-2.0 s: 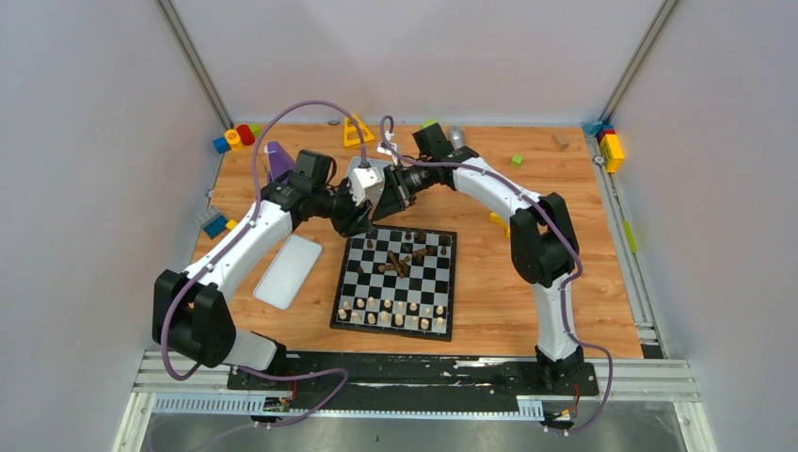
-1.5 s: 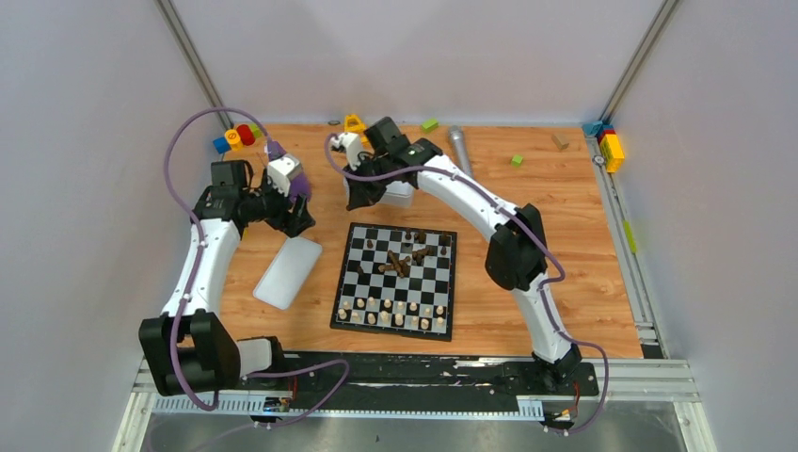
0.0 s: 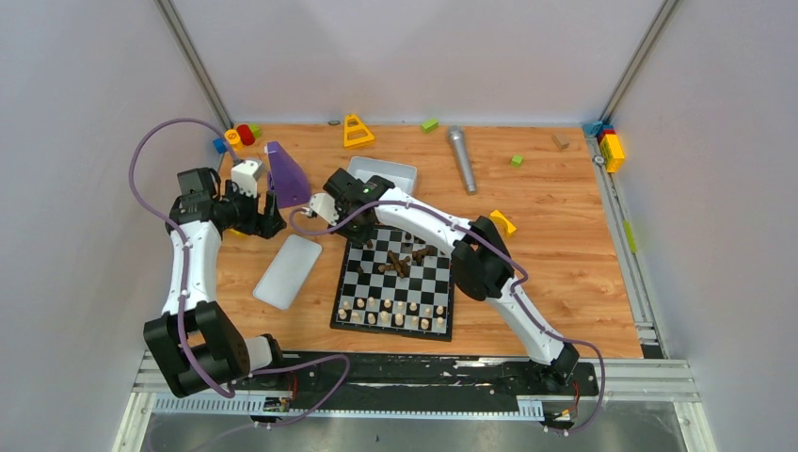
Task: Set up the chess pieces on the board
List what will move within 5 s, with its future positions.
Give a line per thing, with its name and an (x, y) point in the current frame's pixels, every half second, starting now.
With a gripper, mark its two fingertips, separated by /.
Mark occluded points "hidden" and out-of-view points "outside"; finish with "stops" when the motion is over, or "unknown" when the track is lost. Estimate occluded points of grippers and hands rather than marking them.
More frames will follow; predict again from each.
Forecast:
robot's right gripper: (360, 243)/(360, 241) (359, 244)/(360, 241) (357, 248)/(361, 237) (353, 244)/(358, 230) (356, 264)/(361, 251) (357, 273)/(360, 263) (361, 268)/(362, 264) (380, 232)/(382, 229) (381, 239)/(383, 236) (381, 244)/(383, 242) (379, 250)/(385, 239)

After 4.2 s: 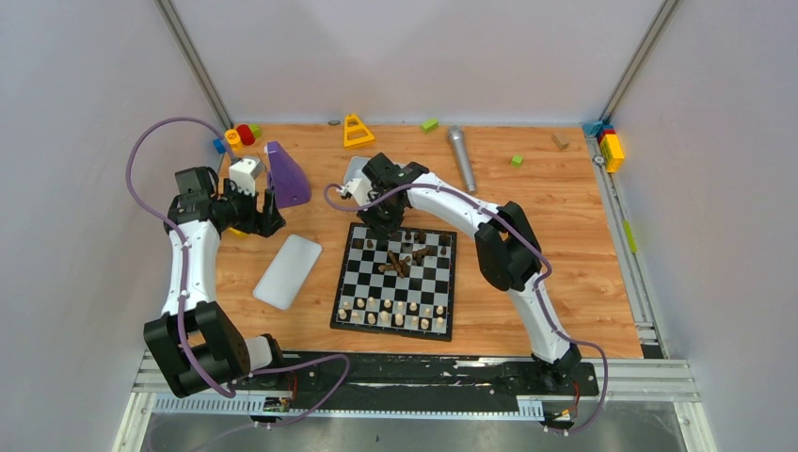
robot's left gripper: (259, 214)/(284, 222) (259, 214)/(284, 222) (259, 215)/(285, 223) (264, 216)/(288, 224) (269, 214)/(293, 224) (288, 217)/(310, 231) (328, 221)/(342, 243) (325, 216)/(341, 238) (308, 214)/(331, 236) (304, 214)/(328, 235) (299, 214)/(324, 234)
robot's right gripper: (382, 241)/(383, 238) (380, 247)/(382, 244) (380, 248)/(388, 232) (406, 271)/(414, 253) (406, 274)/(412, 261) (405, 271)/(406, 268) (403, 267)/(405, 264) (396, 232)/(397, 229) (393, 226)/(394, 224) stops

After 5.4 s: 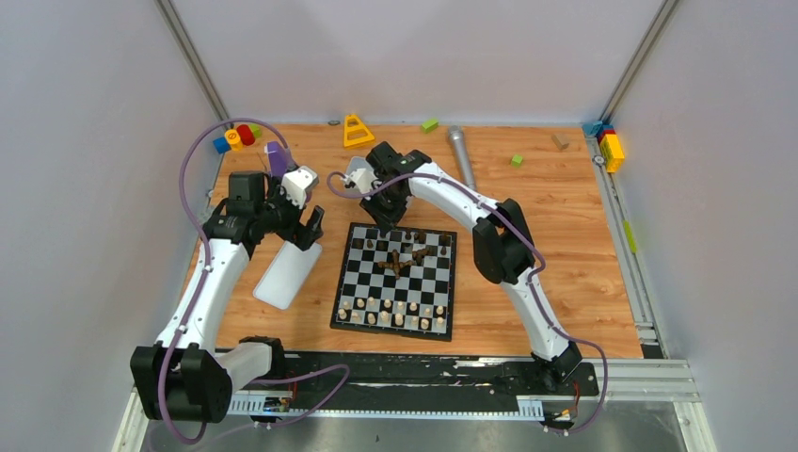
robot's right gripper: (385, 232)/(386, 230) (382, 238)/(388, 228) (384, 222)/(396, 207) (423, 212)/(433, 204) (419, 225)/(427, 220) (418, 226)/(424, 223) (418, 231)/(423, 228) (420, 228)/(422, 227) (429, 223)/(431, 222) (429, 228)/(435, 224) (424, 231)/(430, 227)

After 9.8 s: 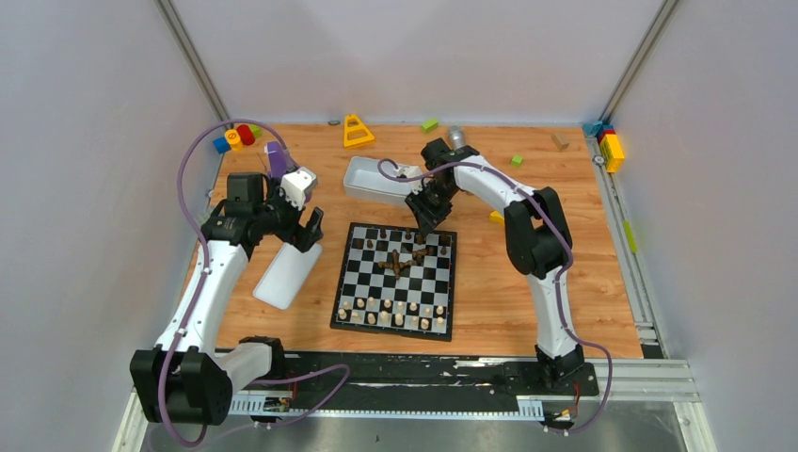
dark chess pawn: (421, 236) (421, 236) (421, 236) (421, 236) (424, 227) (408, 219) (375, 239) (359, 260) stops
robot's left gripper: (295, 214)/(322, 234) (295, 214)/(321, 234) (295, 214)/(321, 234) (295, 214)/(321, 234) (304, 212)/(327, 231) (329, 199)/(344, 219) (339, 193)/(350, 212) (302, 187)/(319, 207) (299, 190)/(318, 209) stops
robot's right gripper: (423, 236)/(428, 231) (421, 238)/(426, 233) (419, 238)/(424, 233) (421, 237)/(424, 233) (424, 231)/(426, 229) (410, 217)/(411, 214) (376, 239)/(376, 236) (357, 265)/(357, 262) (355, 266)/(355, 263) stops

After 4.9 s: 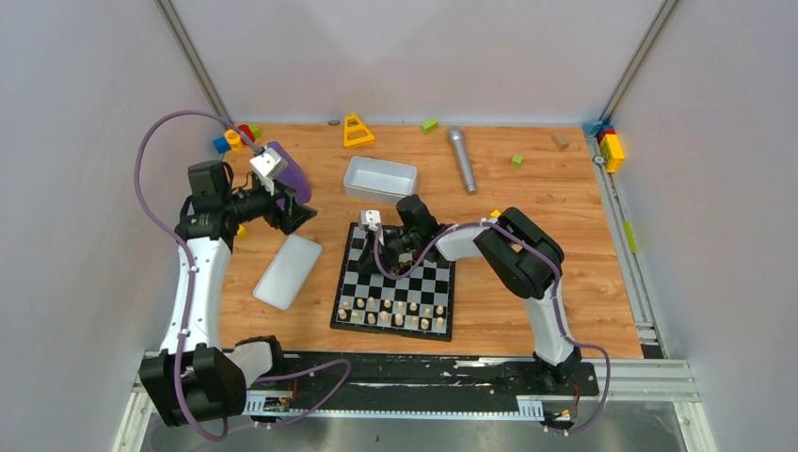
robot's left gripper: (296, 192)/(316, 211) (293, 194)/(314, 215) (289, 198)/(311, 219) (290, 202)/(312, 224) (290, 203)/(312, 224) (291, 203)/(312, 224) (291, 204)/(312, 225) (290, 205)/(312, 227) (290, 206)/(312, 228) (290, 208)/(313, 231) (295, 211)/(315, 234)
robot's right gripper: (358, 271)/(357, 262) (359, 254)/(360, 242) (407, 235)/(412, 225) (415, 239)/(420, 230) (418, 240)/(420, 236) (417, 237)/(419, 234) (415, 238)/(422, 227) (415, 243)/(420, 233) (416, 258)/(420, 248) (418, 257)/(419, 254) (423, 264)/(424, 261)

